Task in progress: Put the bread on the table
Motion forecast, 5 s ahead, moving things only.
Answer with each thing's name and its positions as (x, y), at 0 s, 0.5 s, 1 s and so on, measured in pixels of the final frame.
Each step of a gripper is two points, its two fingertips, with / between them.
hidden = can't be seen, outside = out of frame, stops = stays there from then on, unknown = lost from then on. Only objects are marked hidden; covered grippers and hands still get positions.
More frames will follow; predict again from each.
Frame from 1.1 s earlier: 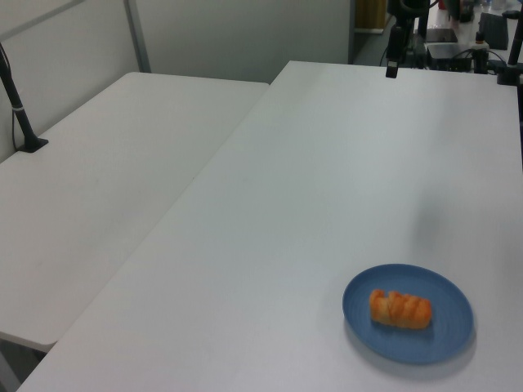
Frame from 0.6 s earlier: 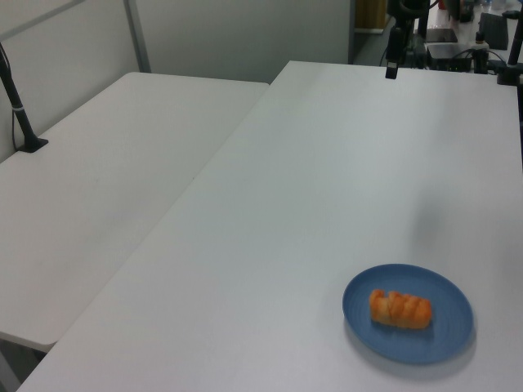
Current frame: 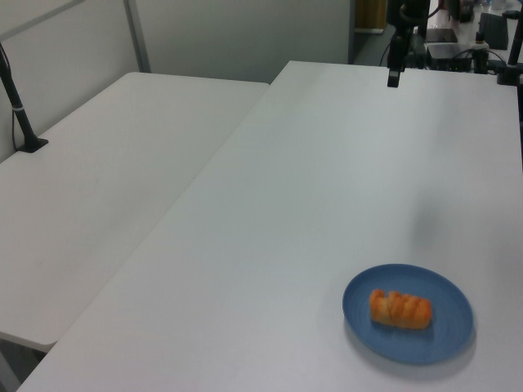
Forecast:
golden bread roll: (400, 310) (400, 310) (400, 310) (400, 310) (400, 310) (400, 309) (400, 308) (400, 306) (400, 278) (401, 210) (413, 131)
gripper: (398, 73)/(392, 88) (400, 100)/(399, 117) (410, 149)/(412, 172) (404, 215)/(405, 243) (415, 276)/(418, 309) (404, 289)/(403, 323) (398, 288)/(396, 316) (396, 295)/(395, 310) (396, 275)/(395, 288) (398, 206)/(395, 216) (409, 127)/(408, 134)

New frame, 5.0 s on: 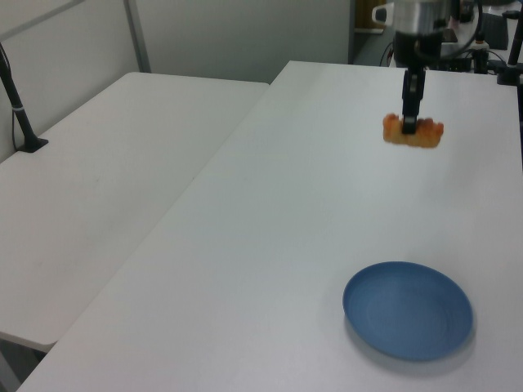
golden bread roll: (413, 131) (414, 87) (421, 74) (426, 69) (428, 86) (433, 98) (436, 104) stops
gripper: (409, 127)/(408, 135) (411, 81)/(410, 86) (419, 70)/(419, 74) (423, 65)/(424, 70) (424, 81)/(426, 88) (431, 94)/(432, 101) (434, 97)/(435, 106) (430, 80)/(432, 97) (439, 49)/(432, 62) (444, 32)/(430, 40) (417, 50)/(402, 60)

